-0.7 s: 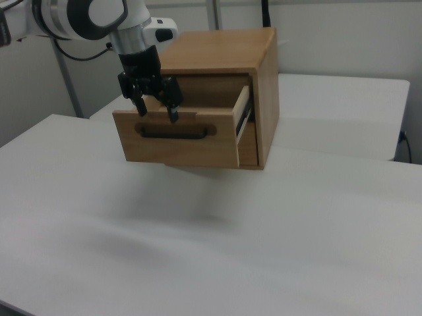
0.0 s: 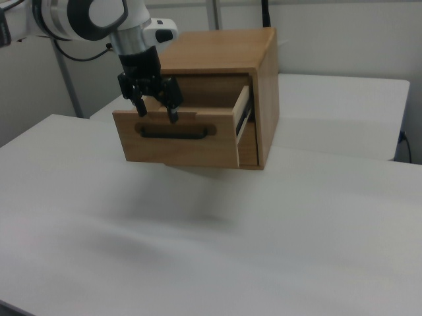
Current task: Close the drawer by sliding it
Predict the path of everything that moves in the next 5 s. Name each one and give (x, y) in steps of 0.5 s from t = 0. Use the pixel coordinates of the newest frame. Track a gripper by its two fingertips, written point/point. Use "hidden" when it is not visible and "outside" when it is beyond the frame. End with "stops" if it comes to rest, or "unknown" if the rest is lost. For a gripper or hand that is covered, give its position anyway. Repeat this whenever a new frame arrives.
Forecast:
wooden drawer with black handle: (185, 130) (185, 130) (185, 130) (185, 130) (185, 130) (185, 130) (186, 127) (191, 120) (195, 110) (200, 101) (202, 97)
gripper: (174, 121)/(145, 116) (175, 121)/(146, 116) (179, 126)/(145, 125) (171, 136)/(158, 135) (164, 146)/(164, 145) (169, 148)/(169, 148) (177, 146)/(177, 146) (183, 135)/(183, 135) (187, 116)/(187, 116) (197, 103)/(197, 103) (198, 103)/(198, 103)

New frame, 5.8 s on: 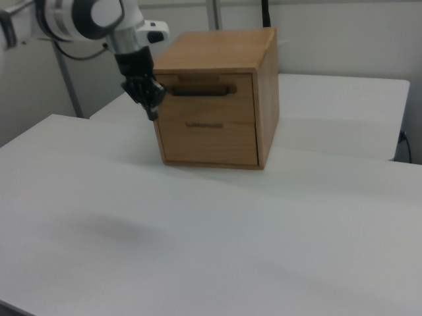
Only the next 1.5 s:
gripper: (154, 119)/(154, 119) (132, 127)/(132, 127) (147, 131)/(136, 128) (156, 128)/(126, 122)

